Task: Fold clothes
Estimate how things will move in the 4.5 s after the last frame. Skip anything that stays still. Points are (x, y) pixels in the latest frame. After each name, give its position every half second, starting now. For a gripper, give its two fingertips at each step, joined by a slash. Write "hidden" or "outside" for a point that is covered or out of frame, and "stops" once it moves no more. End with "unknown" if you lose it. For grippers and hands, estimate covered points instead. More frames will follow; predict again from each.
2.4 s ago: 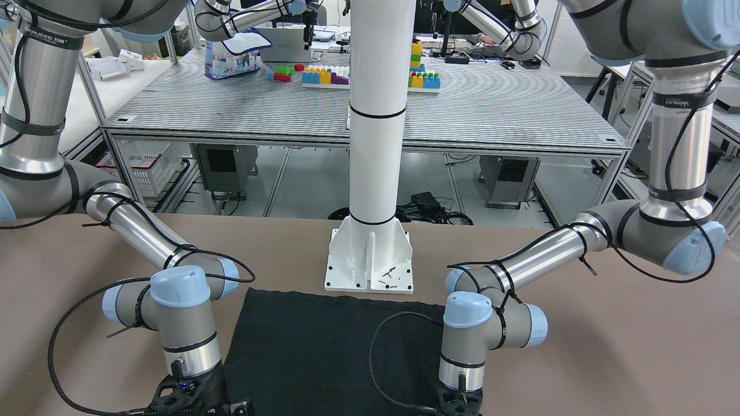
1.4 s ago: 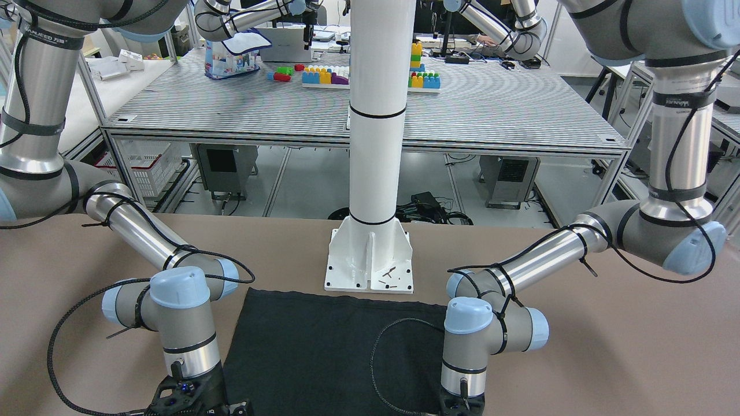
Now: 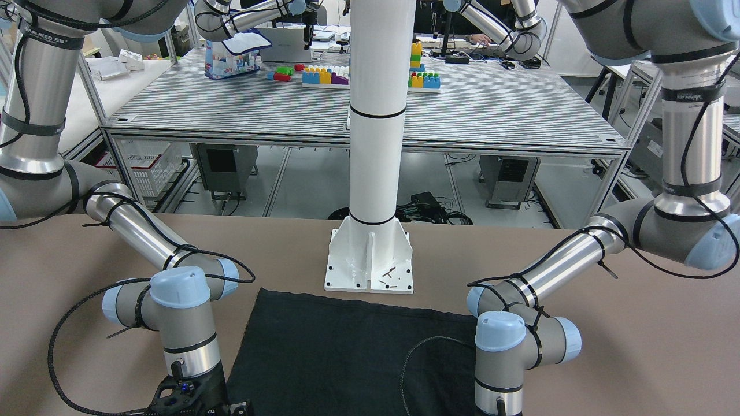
left gripper: outside outside outside (201, 387)/(244, 380) (225, 343)/(260, 336) (249, 299)/(275, 294) (249, 300)/(275, 295) (250, 300)/(275, 297) (258, 299)/(272, 297) (265, 298)/(269, 297)
right gripper: outside outside outside (466, 389)/(507, 405) (470, 374)/(507, 390) (473, 359)/(506, 374) stops

